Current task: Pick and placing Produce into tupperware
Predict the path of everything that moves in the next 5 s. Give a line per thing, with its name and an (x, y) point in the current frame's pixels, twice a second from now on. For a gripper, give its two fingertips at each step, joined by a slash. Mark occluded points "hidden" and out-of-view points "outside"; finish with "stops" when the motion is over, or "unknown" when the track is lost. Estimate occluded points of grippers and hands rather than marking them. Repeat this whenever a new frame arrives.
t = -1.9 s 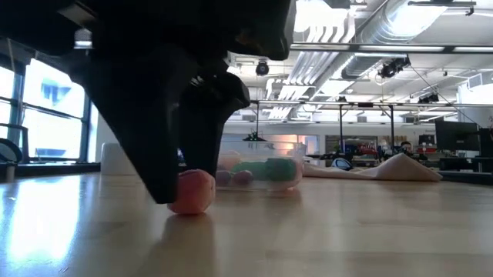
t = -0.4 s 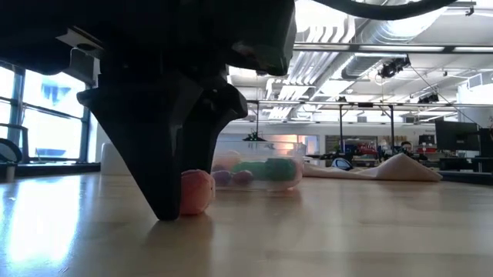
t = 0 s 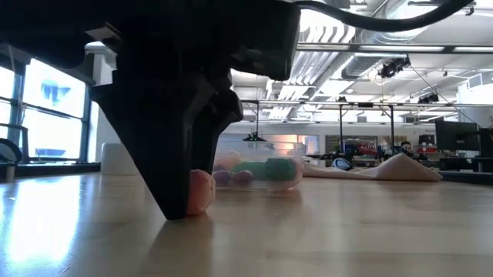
pink toy fruit: (191, 192) (191, 192) (191, 192) (191, 192) (191, 192) (192, 192) (192, 188) (233, 110) (265, 80) (260, 116) (250, 156)
black robot gripper: (176, 219)/(193, 203) (181, 217)/(193, 205) (182, 216)/(193, 205) (182, 216)/(193, 206) (183, 216)/(193, 206) (183, 216)/(194, 206) (185, 210)/(192, 203) (232, 123)/(232, 120) (269, 87)/(263, 86) (263, 121)/(258, 119) (250, 159)/(248, 157)

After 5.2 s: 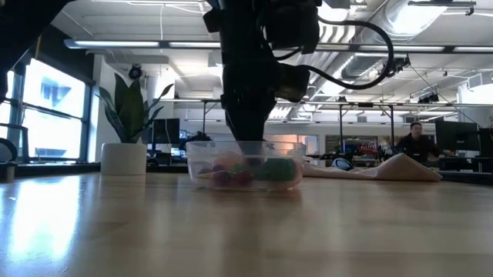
pink toy fruit: (253, 159) (256, 174) stops
black robot gripper: (253, 162)/(251, 160) (253, 165)/(248, 161) (243, 146)/(241, 143) (204, 121)/(197, 121) (156, 101)/(141, 104) (70, 113)/(47, 114) (9, 139)/(0, 139) (2, 135)/(0, 136) (1, 154)/(0, 155) (0, 172)/(0, 172) (0, 182)/(0, 182)

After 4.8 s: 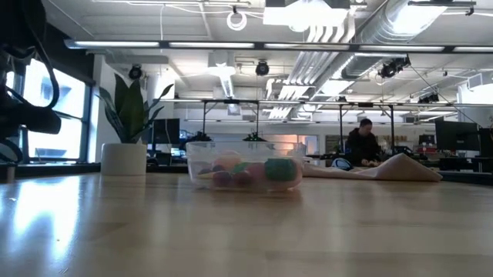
thin yellow toy vegetable: hidden hidden hidden hidden hidden hidden (85, 85) (146, 18) (222, 37) (243, 112) (242, 135)
black robot gripper: (0, 182)/(0, 182) (0, 183)/(0, 183) (0, 183)/(0, 183) (0, 183)/(0, 183) (0, 183)/(0, 183) (23, 157)/(20, 157) (79, 95)/(71, 95) (150, 18)/(142, 19) (226, 36)/(219, 37) (245, 114)/(240, 112) (241, 139)/(238, 137)

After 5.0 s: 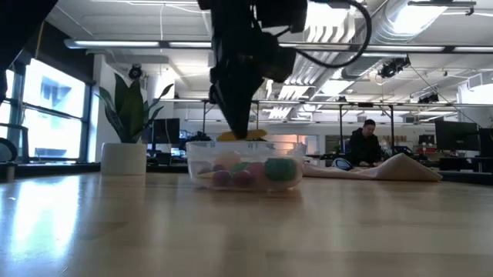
thin yellow toy vegetable: (242, 135) (241, 144) (239, 153) (238, 162) stops
black robot gripper: (241, 139)/(238, 137) (242, 147)/(238, 144) (243, 155)/(239, 152) (243, 162)/(239, 159) (239, 155)/(232, 152) (224, 116)/(220, 117) (191, 62)/(188, 61) (80, 57)/(72, 55) (13, 74)/(8, 73) (0, 97)/(0, 97) (0, 118)/(0, 119)

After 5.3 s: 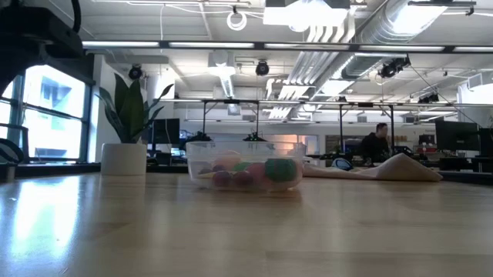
black robot gripper: (0, 123)/(0, 125) (0, 136)/(0, 138) (0, 150)/(0, 153) (0, 165)/(0, 169) (0, 181)/(0, 185) (0, 187)/(0, 191) (0, 191)/(0, 194) (0, 192)/(0, 196) (0, 192)/(0, 196) (0, 192)/(0, 196) (62, 159)/(0, 159)

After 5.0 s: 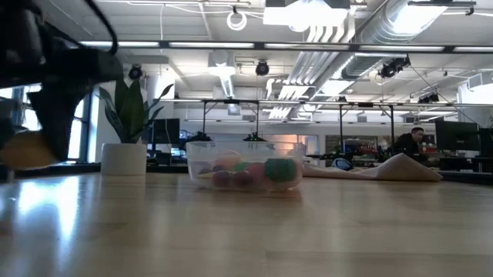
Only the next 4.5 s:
tan toy potato: (29, 150) (193, 58) (214, 106) (225, 143) (225, 160) (227, 166) stops
black robot gripper: (62, 159)/(0, 159) (212, 58)/(178, 65) (226, 111)/(201, 113) (231, 148)/(213, 147) (228, 155)/(210, 152) (230, 153)/(210, 152) (246, 91)/(229, 105) (239, 0)/(222, 10) outside outside

